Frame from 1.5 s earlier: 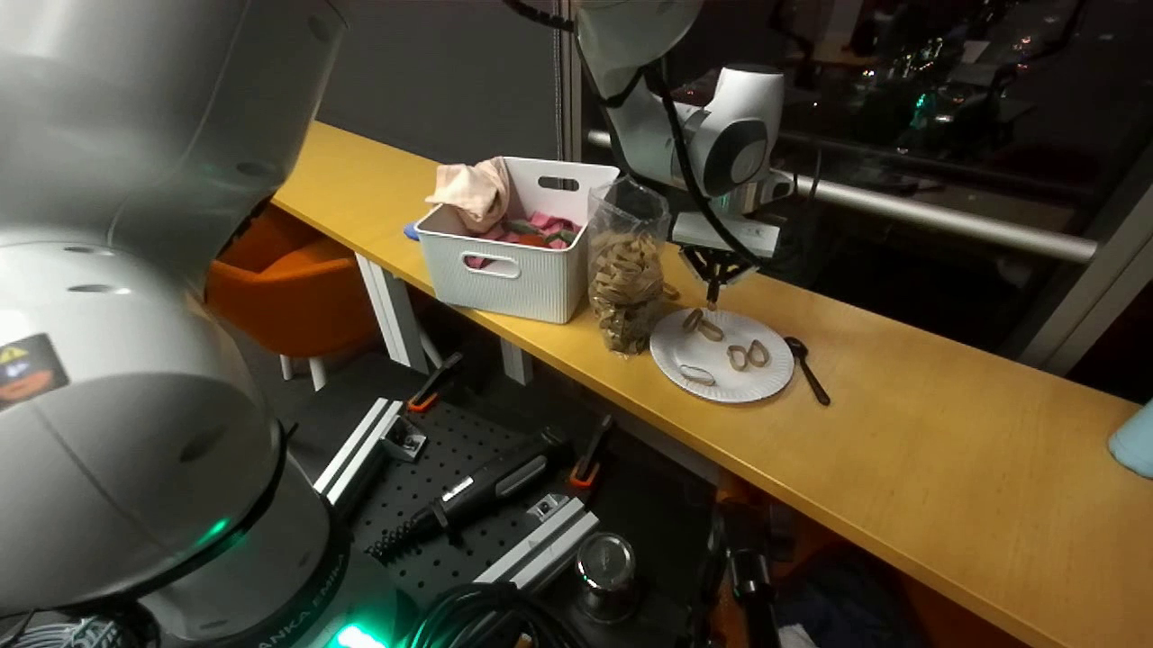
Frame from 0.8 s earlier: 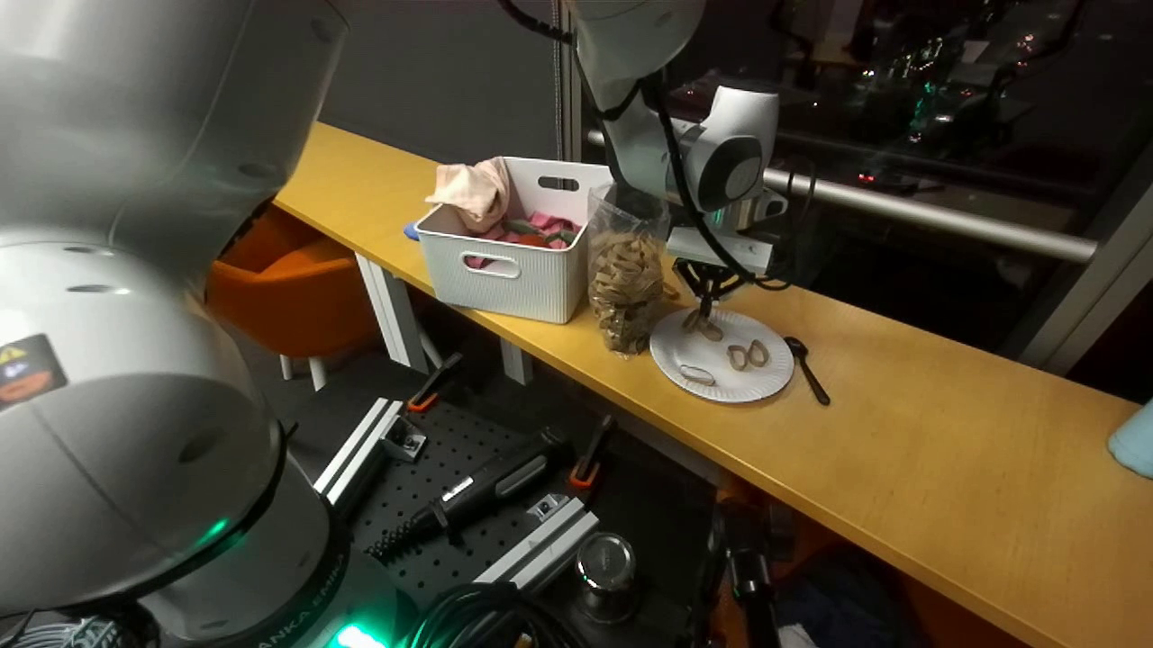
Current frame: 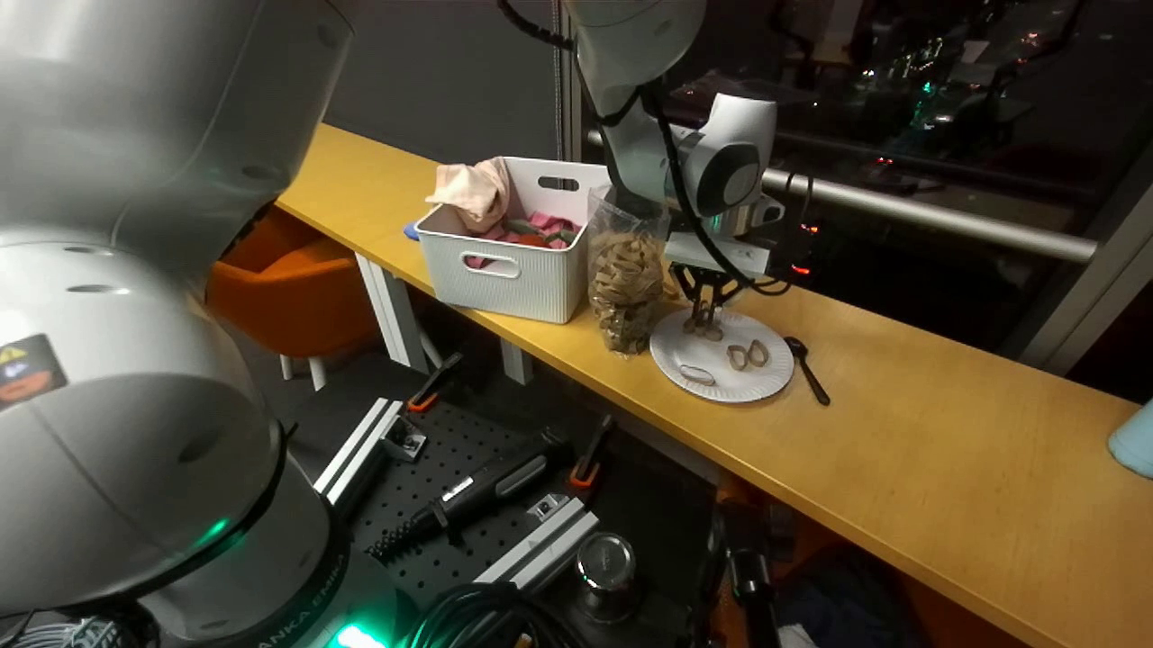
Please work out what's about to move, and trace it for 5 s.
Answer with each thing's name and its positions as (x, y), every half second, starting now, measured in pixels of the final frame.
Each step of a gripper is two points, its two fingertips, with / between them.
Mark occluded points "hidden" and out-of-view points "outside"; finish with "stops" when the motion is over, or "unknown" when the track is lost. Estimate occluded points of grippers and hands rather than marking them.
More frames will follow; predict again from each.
tan rubber band: (692, 320) (692, 322) (693, 323) (699, 318) (717, 299) (734, 280) (757, 221) (726, 148) (658, 138) (636, 179) (629, 204)
tan rubber band: (710, 329) (709, 329) (708, 329) (714, 323) (732, 305) (750, 287) (775, 227) (746, 152) (675, 141) (648, 182) (639, 207)
gripper: (711, 320)/(697, 317) (708, 327)/(694, 324) (705, 329)/(697, 328) (702, 328)/(701, 328) (716, 318)/(714, 317) (738, 293)/(736, 293) (779, 229)/(776, 229) (755, 121)/(752, 121) (655, 130)/(653, 130) (651, 171)/(649, 171) (641, 203)/(639, 204)

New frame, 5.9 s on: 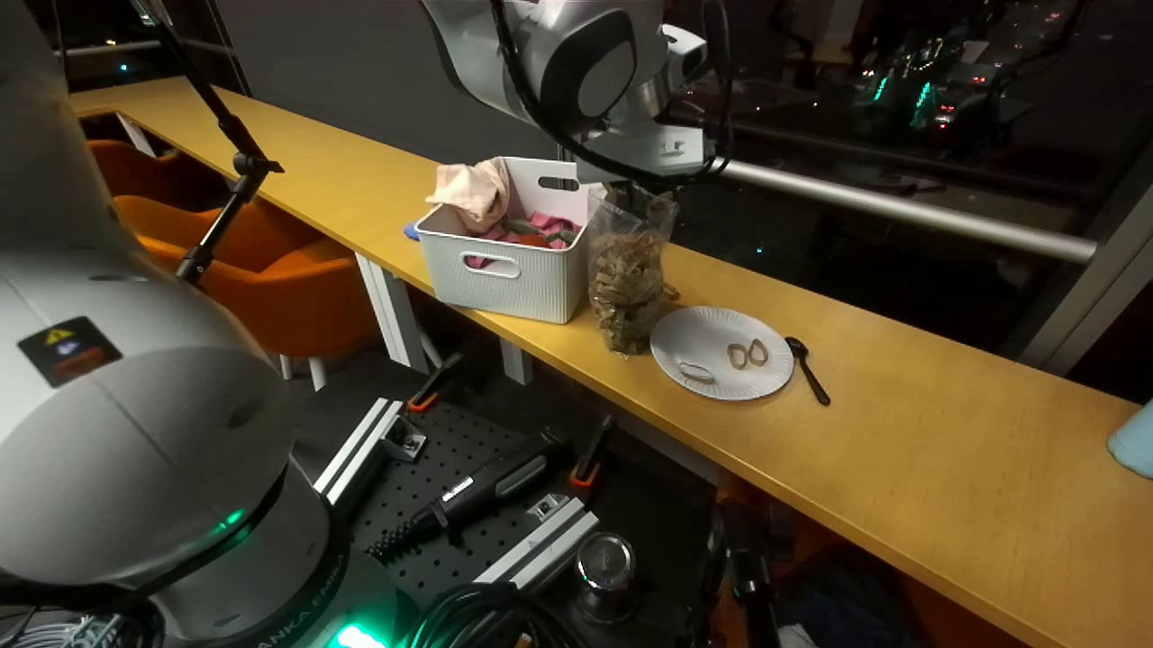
gripper: (674, 197)/(636, 201) (709, 178)/(647, 181) (782, 230)/(712, 220) (812, 287)/(747, 272) (778, 309)/(720, 297) (779, 337)/(722, 325) (781, 333)/(726, 323) (774, 342)/(720, 332) (774, 347)/(720, 337) (764, 351)/(727, 344) (747, 352)/(741, 351)

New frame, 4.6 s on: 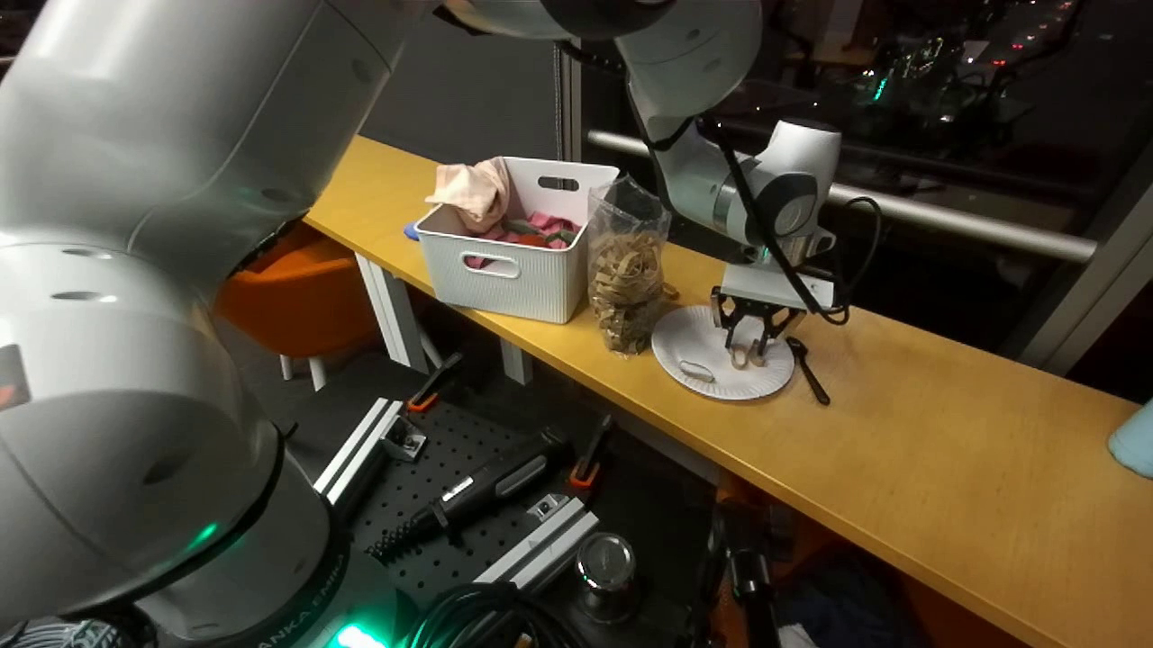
tan rubber band: (739, 356) (742, 357) (734, 349) (712, 352) (694, 361) (695, 362) stops
tan rubber band: (757, 353) (749, 353) (740, 346) (718, 350) (703, 359) (707, 362) (712, 365) stops
gripper: (761, 351)/(730, 345) (745, 351)/(743, 351) (744, 338)/(742, 338) (710, 342)/(708, 342) (699, 355)/(697, 354) (715, 358)/(683, 349) (710, 361)/(681, 352) (721, 369)/(689, 359) (727, 373)/(694, 362) stops

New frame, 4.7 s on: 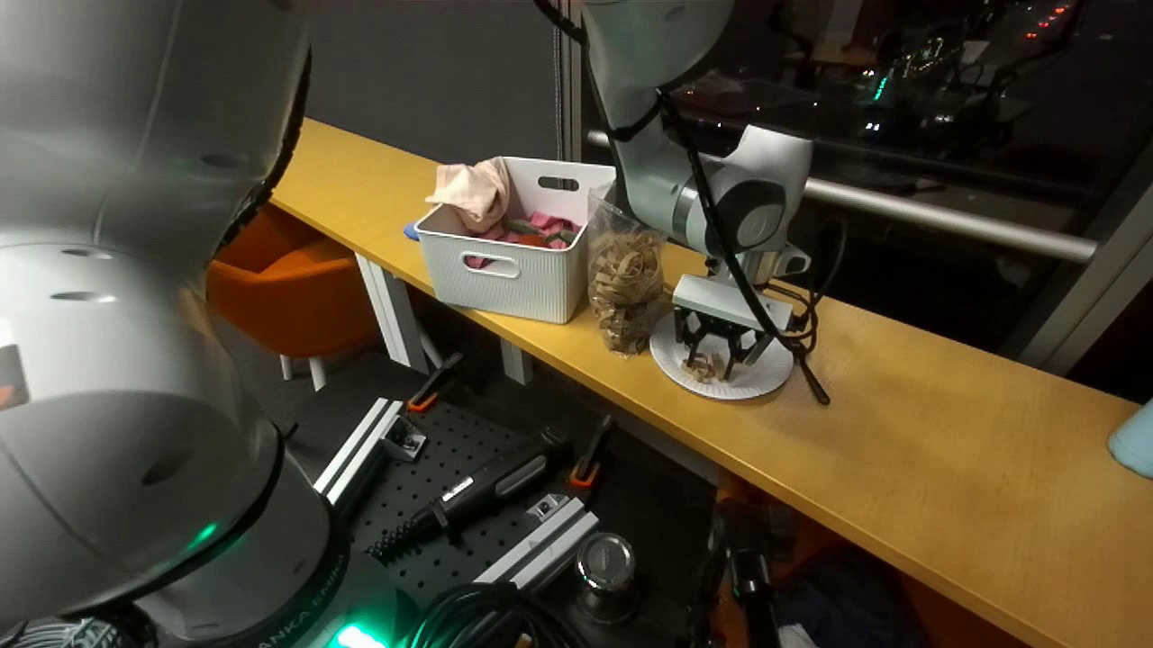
tan rubber band: (701, 365) (703, 365) (706, 365) (707, 365) (708, 363) (710, 362) (738, 340) (782, 274) (771, 200) (695, 166) (650, 182)
tan rubber band: (717, 365) (716, 365) (715, 365) (716, 365) (718, 364) (720, 364) (750, 340) (795, 274) (784, 198) (707, 164) (660, 180)
tan rubber band: (697, 371) (698, 369) (699, 367) (700, 366) (702, 365) (704, 364) (733, 343) (775, 280) (764, 205) (689, 171) (646, 187)
gripper: (727, 376)/(693, 365) (724, 371)/(705, 365) (716, 367)/(715, 367) (722, 369)/(707, 364) (724, 371)/(703, 365) (714, 369)/(713, 368) (742, 350)/(741, 349) (799, 286)/(797, 285) (794, 183)/(791, 183) (704, 144)/(702, 145) (657, 184)/(655, 184)

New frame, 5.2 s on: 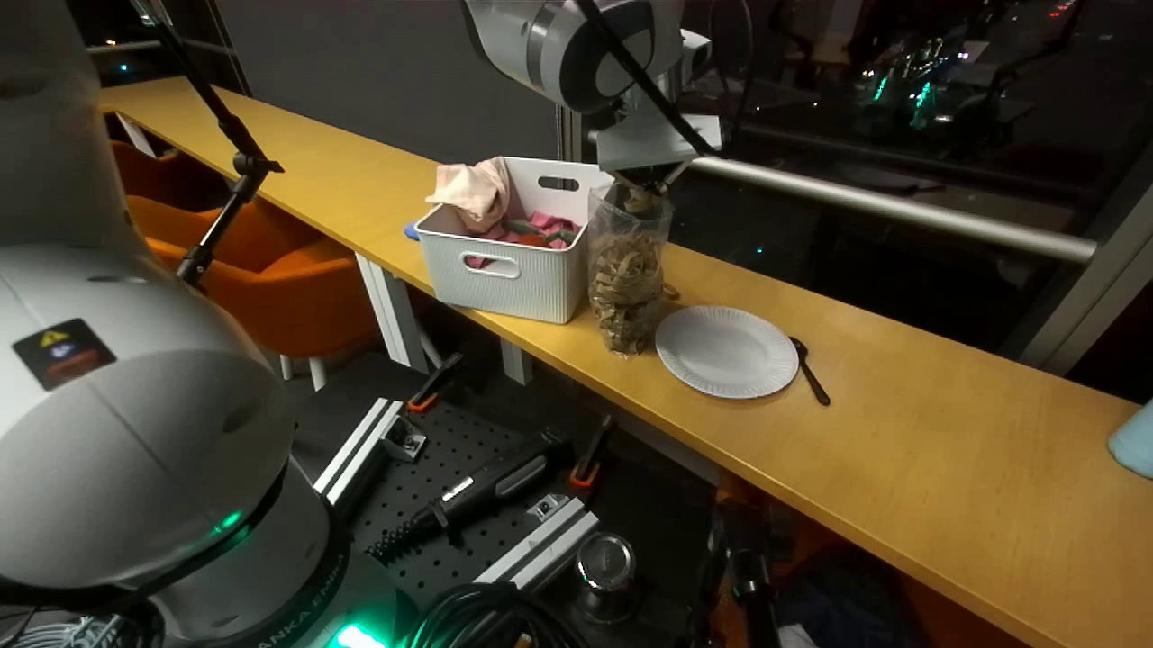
tan rubber band: (638, 198) (635, 209) (632, 220) hidden hidden hidden hidden hidden hidden hidden hidden
tan rubber band: (647, 196) (644, 208) (641, 220) hidden hidden hidden hidden hidden hidden hidden hidden
gripper: (653, 197)/(651, 198) (633, 202)/(631, 202) (635, 204)/(621, 206) (680, 168)/(634, 178) (758, 154)/(699, 158) (764, 224)/(710, 219) (722, 254)/(675, 249) (715, 286)/(669, 279) (713, 291)/(668, 286) (699, 286)/(655, 284) (693, 294)/(667, 293)

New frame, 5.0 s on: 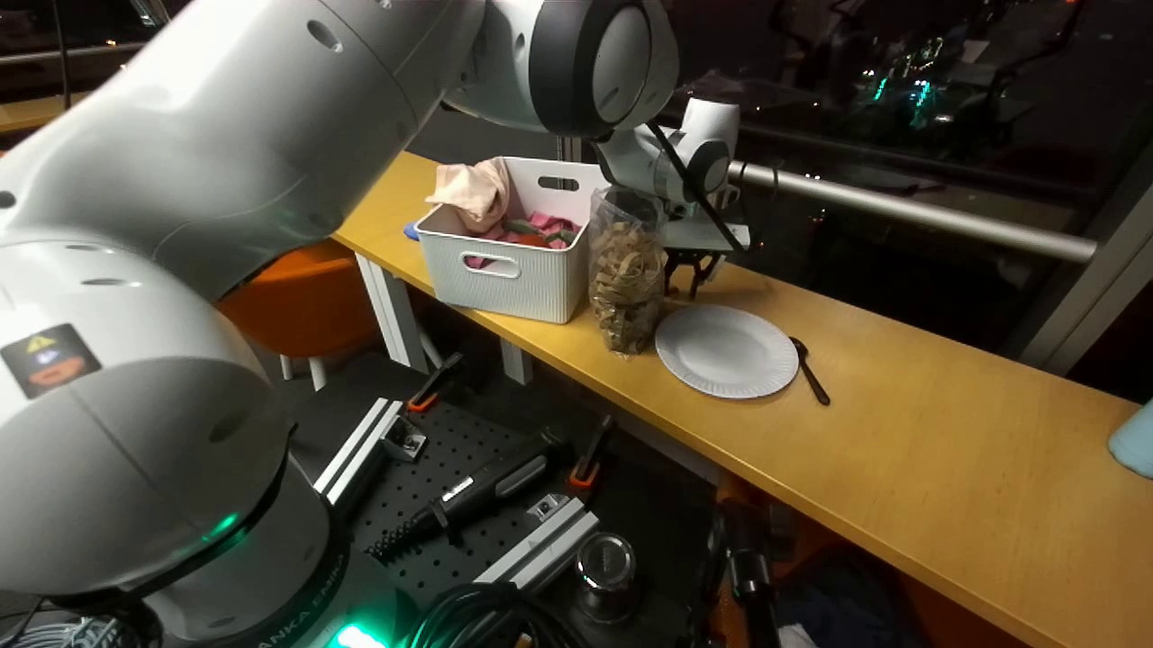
tan rubber band: (672, 293) (681, 288) (697, 270) (738, 243) (713, 214) (672, 185) (639, 164) (671, 189) (651, 185) (635, 194) (631, 214)
gripper: (693, 294)/(667, 293) (682, 289)/(681, 289) (702, 269)/(701, 269) (743, 244)/(742, 244) (763, 210)/(762, 210) (674, 165)/(672, 165) (653, 163)/(652, 163) (680, 188)/(678, 188) (659, 181)/(658, 181) (644, 186)/(641, 186) (651, 189)/(615, 188)

